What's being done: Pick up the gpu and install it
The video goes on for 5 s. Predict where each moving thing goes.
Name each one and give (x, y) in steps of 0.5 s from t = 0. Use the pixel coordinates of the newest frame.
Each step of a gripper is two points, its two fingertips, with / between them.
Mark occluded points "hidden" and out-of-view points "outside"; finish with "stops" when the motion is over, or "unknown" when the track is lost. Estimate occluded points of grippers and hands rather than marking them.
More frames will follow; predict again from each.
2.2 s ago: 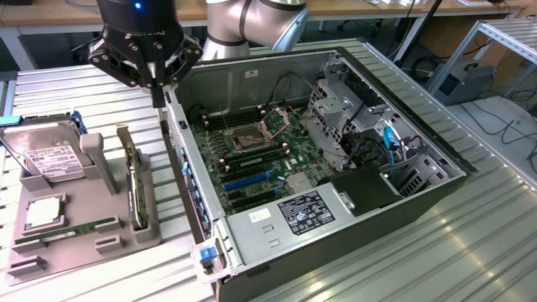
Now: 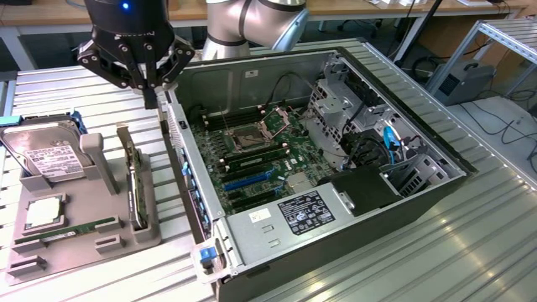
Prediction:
gripper: (153, 104)/(152, 104) (151, 104)/(150, 104) (149, 104)/(148, 105) (146, 105)/(146, 105) (144, 105)/(144, 105) (142, 106)/(142, 106) (141, 106)/(140, 106) (138, 106)/(138, 106) (137, 107)/(136, 107) (134, 107)/(134, 107) (132, 107)/(131, 107)

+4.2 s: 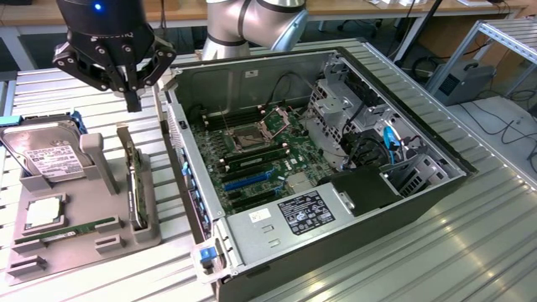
gripper: (136, 107)/(135, 107) (133, 107)/(133, 107) (131, 107)/(131, 108) (131, 108)/(131, 108) (131, 108)/(131, 108) (132, 110)/(131, 110) (132, 112)/(132, 112) (132, 113)/(132, 113) (133, 115)/(132, 115) stops

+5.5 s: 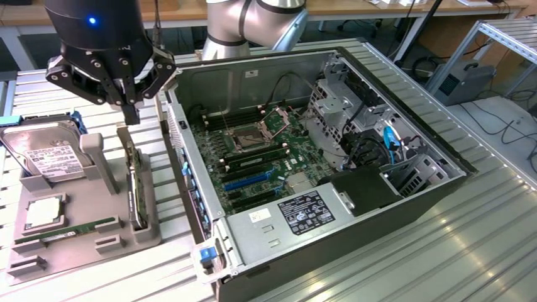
gripper: (134, 119)/(133, 119) (134, 120)/(133, 120) (134, 122)/(134, 122) (135, 124)/(134, 124) (137, 133)/(136, 133) (124, 138)/(124, 138) (119, 139)/(119, 139) stops

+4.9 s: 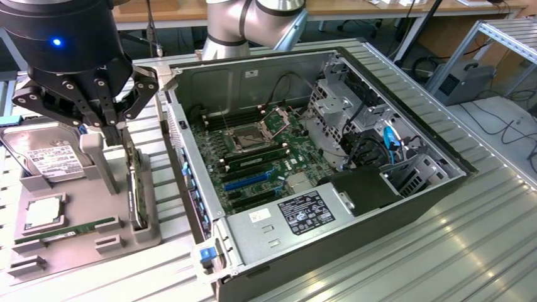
gripper: (116, 140)/(116, 140) (121, 139)/(111, 141) (130, 137)/(101, 142) (130, 137)/(101, 142) (130, 138)/(102, 143) (131, 140)/(102, 144) (131, 141)/(103, 145) stops

